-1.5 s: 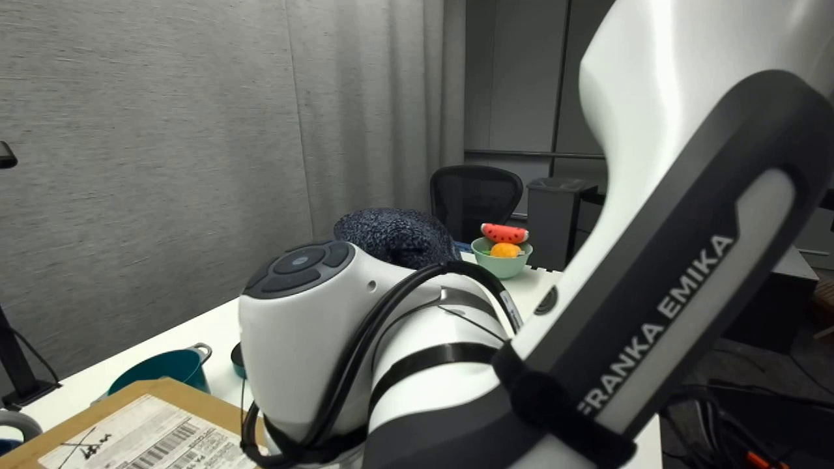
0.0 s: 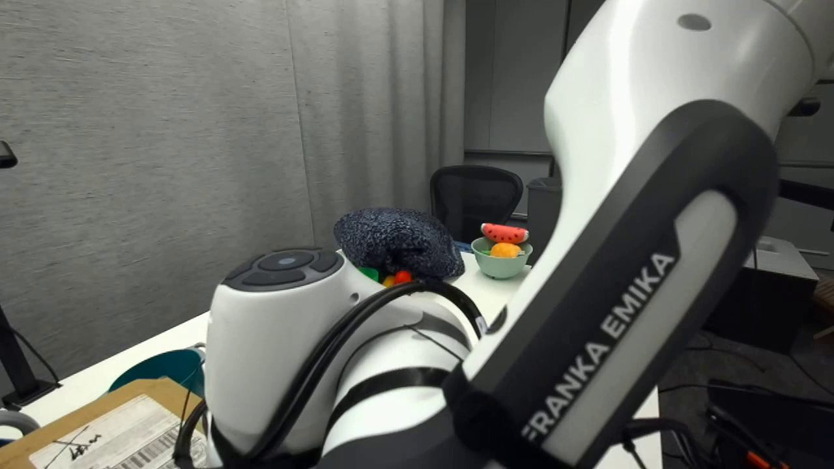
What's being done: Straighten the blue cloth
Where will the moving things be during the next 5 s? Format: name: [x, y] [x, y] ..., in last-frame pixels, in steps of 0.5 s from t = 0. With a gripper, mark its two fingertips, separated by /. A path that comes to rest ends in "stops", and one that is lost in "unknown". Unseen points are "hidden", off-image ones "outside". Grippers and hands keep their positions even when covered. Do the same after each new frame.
blue cloth with white strip: hidden [443, 435] [443, 435] [443, 435] [443, 435] [444, 434] [446, 426] [448, 418] stops
gripper: outside outside [400, 443]/[400, 443] [469, 395]/[469, 396] [492, 365]/[492, 365] [494, 403]/[494, 404] [505, 387]/[505, 387] [488, 404]/[488, 405] [488, 418]/[488, 419] [499, 372]/[499, 372] [494, 319]/[494, 322]

